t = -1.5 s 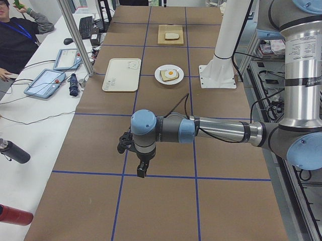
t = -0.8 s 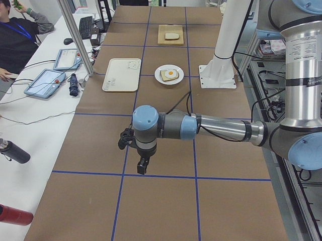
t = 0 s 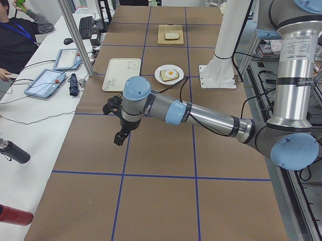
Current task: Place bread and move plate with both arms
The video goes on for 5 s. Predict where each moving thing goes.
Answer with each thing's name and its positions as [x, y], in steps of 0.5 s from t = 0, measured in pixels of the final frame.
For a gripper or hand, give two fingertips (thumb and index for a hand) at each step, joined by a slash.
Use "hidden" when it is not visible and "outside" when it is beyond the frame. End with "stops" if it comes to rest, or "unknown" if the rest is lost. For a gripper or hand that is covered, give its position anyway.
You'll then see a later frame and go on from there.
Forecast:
plain bread slice: [172, 36] [172, 36] [172, 36] [172, 36] [172, 36] [172, 36] [172, 37] [173, 36] [172, 34] [168, 33] [163, 34]
hand on the right: [17, 7]/[13, 4] [16, 10]/[12, 9] [15, 14]/[11, 14] [14, 18]/[10, 19] [14, 20]/[11, 21] [15, 21]/[12, 23] [15, 22]/[13, 24] [15, 23]/[12, 25] [13, 22]/[9, 23] [14, 23]/[11, 24] [16, 25]/[14, 28]
robot's right gripper: [158, 6]/[157, 3] [158, 16]/[158, 13] [164, 27]/[164, 24] [167, 31]/[168, 30] [169, 34]/[169, 33] [169, 36]/[169, 35] [170, 36]/[170, 36] [170, 35]/[170, 35] [170, 31]/[170, 31] [167, 26]/[167, 27] [158, 27]/[158, 27]

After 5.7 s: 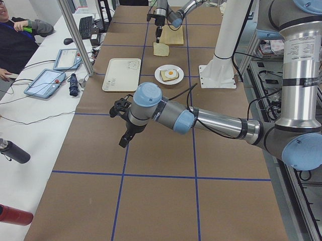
plain bread slice: [161, 49] [169, 64] [170, 70] [170, 72] stops
hand on the right: [17, 27]/[16, 31] [17, 27]/[16, 31] [17, 27]/[16, 31] [17, 27]/[15, 31] [17, 27]/[15, 31] [20, 17]/[17, 18] [24, 5]/[20, 3] [24, 4]/[20, 2] [23, 5]/[19, 3] [24, 5]/[20, 2] [24, 7]/[21, 5]
robot's left gripper: [124, 145]/[135, 130] [124, 146]/[135, 132] [124, 146]/[135, 132] [124, 146]/[135, 132] [124, 146]/[135, 132] [125, 146]/[135, 132] [122, 137]/[132, 123] [129, 117]/[137, 103] [148, 102]/[152, 89] [162, 91]/[164, 78] [172, 85]/[173, 77]
robot's right gripper: [158, 43]/[158, 43] [166, 57]/[166, 57] [168, 64]/[168, 64] [167, 67]/[167, 67] [165, 67]/[165, 67] [153, 54]/[153, 53] [142, 34]/[142, 31] [149, 16]/[148, 12] [164, 8]/[162, 3] [165, 6]/[164, 2] [165, 6]/[163, 1]

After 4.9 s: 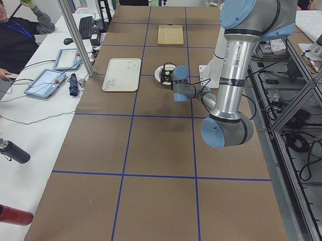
hand on the right: [25, 5]/[21, 2] [23, 16]/[20, 15] [21, 26]/[19, 28] [19, 37]/[19, 41] [18, 38]/[18, 42] [17, 37]/[17, 41] [17, 37]/[17, 42] [17, 39]/[19, 43] [17, 41]/[21, 45] [19, 42]/[23, 46] [21, 43]/[23, 47]

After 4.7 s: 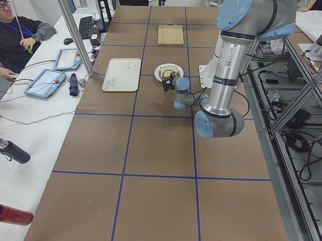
plain bread slice: [169, 71] [169, 70] [167, 69] [166, 68] [160, 67] [144, 68] [128, 69] [118, 70] [119, 70] [120, 70] [121, 71]
white round plate: [169, 73] [169, 72] [168, 71] [167, 70] [160, 69] [145, 71] [129, 72] [119, 73] stops
bread slice with fried egg: [170, 73] [169, 72] [168, 71] [167, 70] [160, 69] [144, 70] [129, 72] [118, 72] [119, 72] stops
robot's left gripper: [172, 83]/[171, 79] [172, 82]/[172, 80] [172, 81]/[172, 80] [172, 77]/[172, 76] [166, 74]/[166, 73] [150, 67]/[150, 66] [133, 71]/[133, 70] [127, 77]/[127, 76] [129, 74]/[128, 73] [133, 72]/[130, 63] [140, 69]/[138, 57]

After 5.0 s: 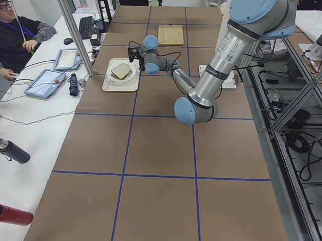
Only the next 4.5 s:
robot's left gripper: [140, 69]/[138, 58] [139, 87]/[143, 77] [127, 116]/[136, 107] [127, 151]/[137, 138] [133, 171]/[140, 154] [135, 172]/[142, 155] [136, 172]/[143, 155] [136, 173]/[143, 156] [136, 173]/[143, 156] [139, 174]/[145, 157]

